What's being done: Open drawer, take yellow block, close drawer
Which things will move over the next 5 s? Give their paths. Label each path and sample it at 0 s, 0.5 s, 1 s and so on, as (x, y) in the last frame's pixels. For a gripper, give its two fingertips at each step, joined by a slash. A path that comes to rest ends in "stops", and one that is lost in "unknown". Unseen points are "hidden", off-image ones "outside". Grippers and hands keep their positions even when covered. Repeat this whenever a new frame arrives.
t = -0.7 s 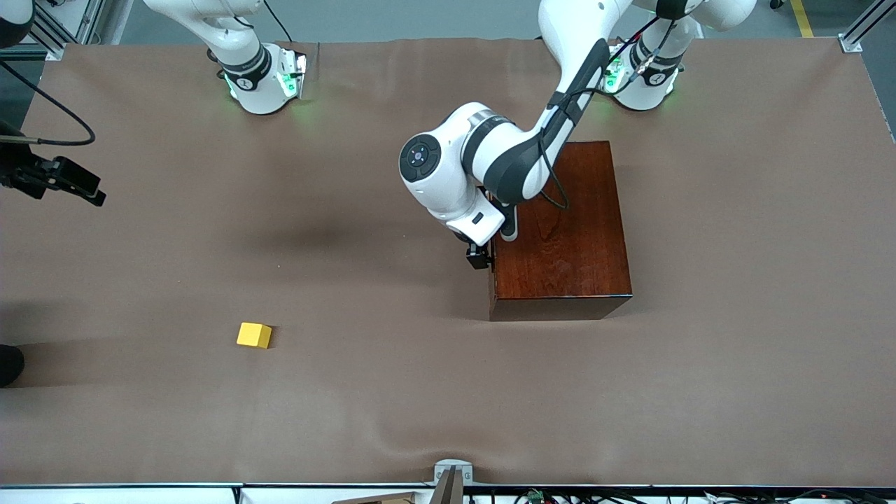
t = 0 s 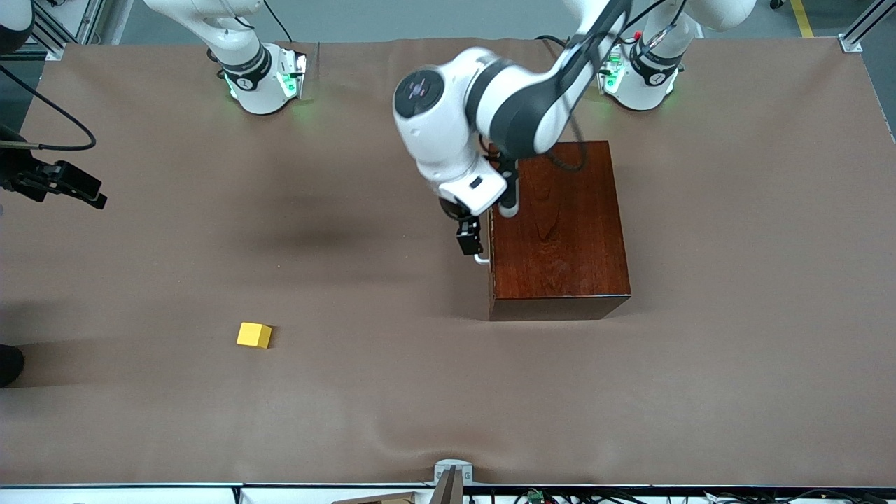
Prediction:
robot's left gripper: (478, 251)/(479, 211) (569, 293)/(571, 246) (692, 320)/(695, 269) (733, 291)/(750, 243) (764, 230)/(800, 198) (791, 173)/(840, 155) (791, 158)/(850, 151) (782, 157)/(849, 156) (773, 155)/(839, 157) (771, 158)/(837, 162) (767, 171)/(830, 174)

